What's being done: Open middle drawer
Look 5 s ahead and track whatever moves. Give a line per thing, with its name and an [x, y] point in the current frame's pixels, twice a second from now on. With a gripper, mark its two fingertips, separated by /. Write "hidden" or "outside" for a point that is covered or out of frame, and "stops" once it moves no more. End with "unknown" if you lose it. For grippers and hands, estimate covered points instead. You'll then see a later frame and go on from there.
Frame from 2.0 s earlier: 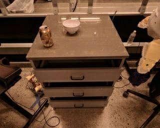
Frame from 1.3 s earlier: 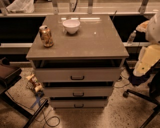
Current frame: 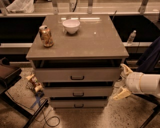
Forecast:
robot gripper: [121, 64]/[113, 98] [119, 65]/[112, 98] [118, 70]/[112, 103] [118, 80]/[114, 112] [113, 84]/[111, 116] [106, 85]/[105, 115] [104, 84]/[104, 113] [101, 83]/[99, 109] [99, 84]/[98, 106] [98, 86]/[97, 102] [98, 88]/[98, 96]

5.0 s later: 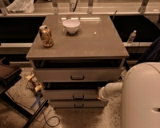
grey drawer with black handle: [78, 92] [78, 92] [78, 93] [78, 93] [78, 93] [78, 93] [78, 93] [78, 93] [78, 93] [78, 94] [78, 96]
robot gripper: [98, 88]/[98, 96] [98, 89]/[98, 96] [98, 89]/[98, 96] [98, 90]/[97, 96] [98, 90]/[97, 96] [98, 90]/[97, 101] [100, 85]/[98, 109] [99, 85]/[98, 108] [99, 88]/[97, 103] [99, 92]/[98, 101] [101, 96]/[100, 103]

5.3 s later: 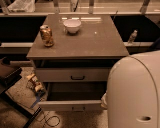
grey drawer with black handle: [78, 97] [78, 98] [78, 99] [78, 100] stops
robot gripper: [102, 99]/[102, 105] [103, 101]/[103, 108] [103, 103]/[103, 111] [104, 105]/[103, 112] [104, 106]/[104, 114] [104, 106]/[104, 114] [105, 103]/[105, 121] [107, 98]/[107, 125] [109, 98]/[109, 117] [109, 97]/[109, 109] [104, 94]/[104, 100]

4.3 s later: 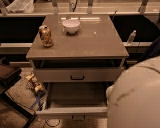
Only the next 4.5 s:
grey drawer with black handle: [78, 101] [78, 101] [78, 101] [78, 101] [78, 101] [78, 101] [78, 103] [78, 105] [78, 111] [78, 111]
robot gripper: [110, 98]/[110, 112] [106, 95]/[106, 103] [102, 91]/[101, 94] [103, 95]/[103, 98] [103, 98]/[103, 101] [99, 102]/[99, 105] [98, 107]/[98, 110] [100, 113]/[100, 116] [104, 123]/[104, 126] [103, 123]/[104, 126]

